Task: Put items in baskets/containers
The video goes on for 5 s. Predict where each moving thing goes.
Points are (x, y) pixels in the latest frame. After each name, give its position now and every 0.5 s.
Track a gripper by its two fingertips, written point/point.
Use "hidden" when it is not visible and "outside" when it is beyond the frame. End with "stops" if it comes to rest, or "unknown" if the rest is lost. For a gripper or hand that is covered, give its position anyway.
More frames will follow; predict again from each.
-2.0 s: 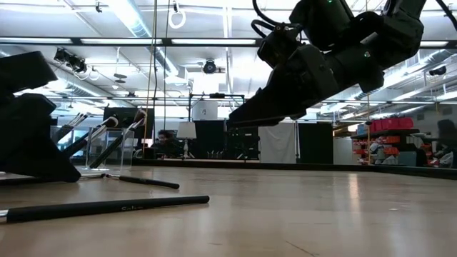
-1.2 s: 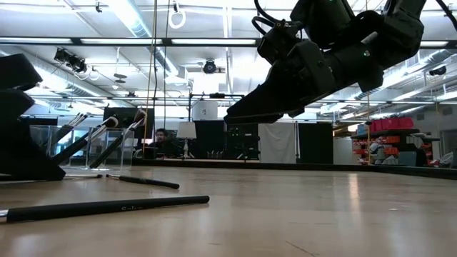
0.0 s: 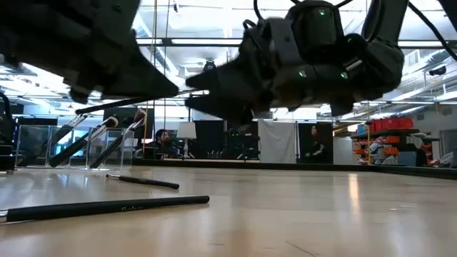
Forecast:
thin black makeup brush: (139, 100) (141, 101) (166, 139) (179, 126) (175, 121) (126, 80) (112, 95) (114, 101) (118, 101) (119, 119) (121, 136)
robot's left gripper: (174, 92)/(175, 91) (181, 93)/(183, 92) (188, 109)/(195, 108) (212, 108)/(222, 109) (205, 121)/(206, 121) (147, 62)/(148, 61) (127, 82)/(128, 82) (133, 79)/(135, 79) (133, 86)/(134, 86) (136, 101)/(137, 101) (137, 120)/(140, 120)
robot's right gripper: (187, 85)/(185, 104) (183, 87)/(183, 94) (204, 106)/(204, 106) (208, 98)/(208, 99) (213, 69)/(213, 73) (242, 62)/(240, 69) (241, 53)/(239, 60) stops

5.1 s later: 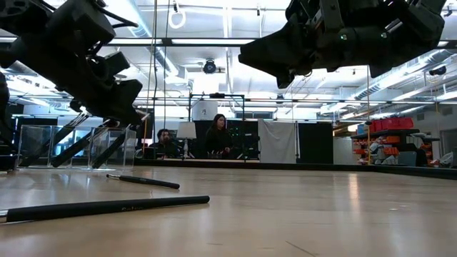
fine-tipped black makeup brush: hidden hidden hidden hidden hidden hidden (2, 173) (7, 171) (64, 130) (110, 98) (129, 87)
robot's left gripper: (136, 121)/(141, 121) (158, 83)/(164, 80) (120, 107)/(118, 103) (17, 145)/(21, 144) outside outside outside outside (83, 117)/(84, 117) (140, 80)/(140, 79) (155, 74)/(156, 74)
robot's right gripper: (240, 51)/(238, 58) (240, 52)/(238, 59) (242, 60)/(240, 67) (242, 60)/(240, 67) (242, 60)/(240, 67) (242, 60)/(240, 67) (241, 61)/(239, 68) (241, 61)/(239, 68) (243, 72)/(242, 78) (201, 92)/(201, 106) (168, 64)/(169, 76)

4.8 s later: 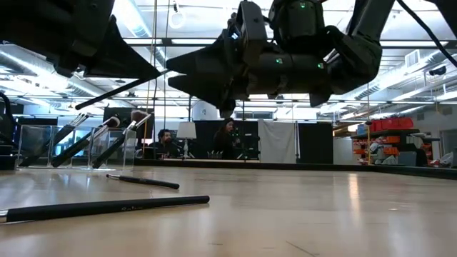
thin black makeup brush: (121, 140) (121, 140) (121, 140) (121, 140) (121, 140) (121, 140) (121, 140) (120, 139) (111, 137) (99, 138) (93, 140)
fine-tipped black makeup brush: (128, 86) (130, 87) (132, 97) (134, 107) (131, 115) (109, 110) (87, 106) (71, 114) (81, 131) (97, 132) (91, 129)
clear acrylic brush organizer: (77, 148) (77, 148) (77, 148) (77, 148) (77, 148) (77, 148) (77, 148) (75, 146) (66, 144) (55, 144) (49, 146)
robot's left gripper: (154, 74)/(155, 74) (156, 74)/(157, 74) (158, 84)/(161, 84) (173, 114)/(181, 115) (177, 109)/(178, 109) (132, 49)/(133, 49) (114, 68)/(115, 68) (96, 105)/(97, 105) (85, 121)/(88, 122) (87, 116)/(94, 118) (106, 89)/(111, 89)
robot's right gripper: (167, 66)/(169, 82) (167, 64)/(168, 70) (165, 64)/(165, 64) (168, 74)/(168, 74) (171, 79)/(171, 81) (195, 55)/(194, 65) (194, 54)/(193, 63) (194, 54)/(193, 63) stops

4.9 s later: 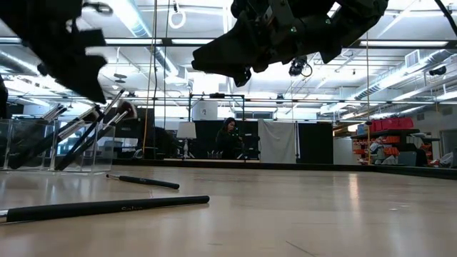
small black makeup brush: (143, 181) (143, 181) (143, 181) (143, 181) (142, 179) (151, 177) (194, 176) (232, 121) hidden hidden hidden
robot's left gripper: (98, 101)/(104, 103) (106, 54)/(105, 51) (73, 119)/(73, 118) (131, 90)/(132, 90) (134, 89)/(135, 88) (134, 90)/(134, 89) (136, 87)/(137, 87) (164, 72)/(166, 72) (184, 24)/(189, 8) outside outside
robot's right gripper: (194, 56)/(193, 64) (198, 64)/(196, 72) (199, 73)/(197, 81) (148, 150)/(153, 152) (154, 188)/(157, 185) (188, 206)/(187, 204) (213, 186)/(213, 186) (235, 128)/(234, 128) (243, 20)/(242, 21) outside outside

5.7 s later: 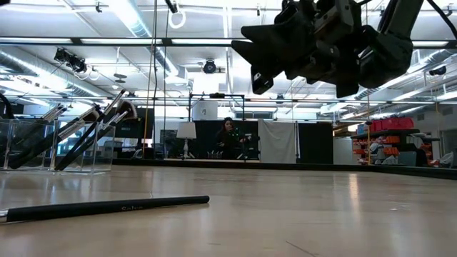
small black makeup brush: (169, 2) (132, 41) (100, 79) (94, 114) (99, 140) stops
round-tipped black makeup brush: (93, 209) (93, 209) (93, 209) (93, 209) (93, 209) (93, 209) (94, 209) (102, 204) (113, 192) (158, 187) (214, 183)
robot's left gripper: outside (116, 15)/(116, 14) (109, 67)/(110, 67) (103, 95)/(104, 95) (103, 96)/(106, 93) (144, 27)/(147, 16) (167, 32)/(170, 25) (171, 32)/(174, 26) (168, 27)/(172, 19) (158, 18)/(161, 9) (158, 17)/(160, 9)
robot's right gripper: (241, 34)/(232, 45) (236, 41)/(229, 51) (235, 41)/(229, 51) (235, 41)/(229, 51) (235, 41)/(229, 51) (237, 58)/(231, 67) (235, 114)/(218, 123) (201, 208)/(182, 202) (193, 215)/(189, 211) (226, 213)/(225, 212) (273, 203)/(271, 202)

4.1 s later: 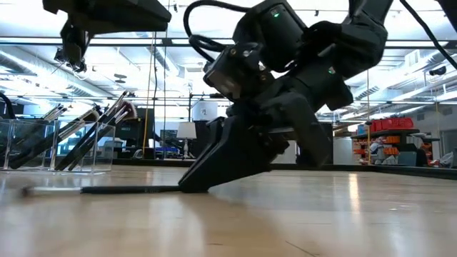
round-tipped black makeup brush: (114, 190) (169, 186) (215, 183) (223, 183) (225, 183) (245, 182) (287, 110) (306, 3) hidden hidden (126, 50)
robot's left gripper: (166, 24)/(169, 17) (158, 17)/(160, 8) (158, 20)/(161, 11) (158, 35)/(161, 27) (173, 46)/(177, 39) (181, 32)/(185, 25) (196, 29)/(200, 22) (276, 1)/outside outside outside (169, 30)/(170, 29)
robot's right gripper: (198, 217)/(196, 215) (236, 211)/(235, 210) (276, 197)/(275, 196) (251, 189)/(245, 183) (226, 205)/(224, 199) (245, 209)/(245, 208) (296, 123)/(295, 123) outside outside (297, 27)/(288, 37) (293, 55)/(281, 70)

